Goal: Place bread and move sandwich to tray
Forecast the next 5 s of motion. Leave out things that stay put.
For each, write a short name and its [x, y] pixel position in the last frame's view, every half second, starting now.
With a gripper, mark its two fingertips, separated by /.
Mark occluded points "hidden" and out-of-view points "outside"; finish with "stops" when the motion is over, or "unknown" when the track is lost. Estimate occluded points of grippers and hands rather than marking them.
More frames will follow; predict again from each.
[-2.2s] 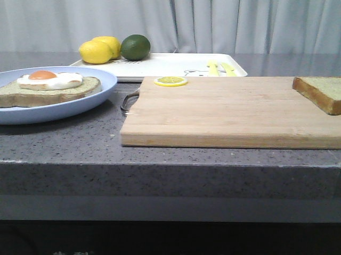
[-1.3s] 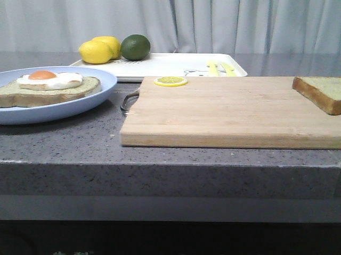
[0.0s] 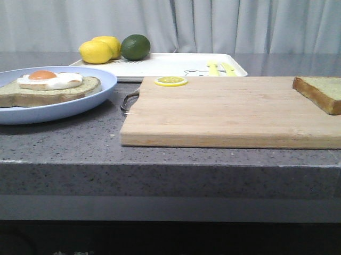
plain bread slice: [325, 94] [325, 94] [325, 94] [325, 94] [325, 94] [325, 94] [325, 94] [325, 93] [326, 85] [292, 39] hidden

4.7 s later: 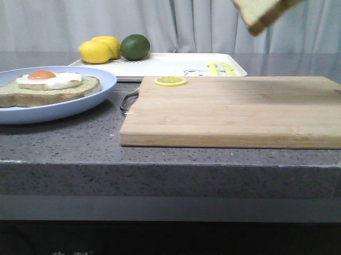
plain bread slice: [266, 10] hidden [8, 4] [29, 39] [34, 57] [38, 59] [44, 67] [46, 70] stops
robot's right gripper: outside outside outside [80, 12]/[83, 19] [80, 36]/[82, 42] [83, 36]/[86, 45] [83, 37]/[99, 62] outside/[165, 0] outside outside outside

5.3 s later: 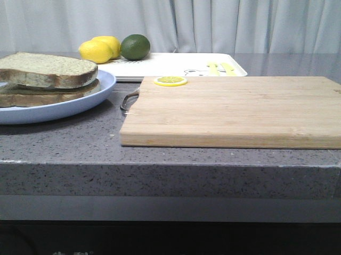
plain bread slice: [47, 71] [47, 71] [47, 71] [46, 71] [52, 42] [87, 19] [117, 29] [126, 45] [128, 46] stops
blue plate: [49, 96] [49, 96] [49, 96] [48, 96] [54, 68] [86, 41] [114, 47] [123, 63] stops
bread slice with fried egg: [47, 91] [47, 91] [47, 91] [47, 91] [51, 63] [87, 37] [119, 43] [127, 57] stops
robot's left gripper: outside outside outside outside outside [29, 13]/[30, 12] [69, 44]/[70, 43] [75, 59]/[79, 56] [70, 36]/[81, 26] outside outside

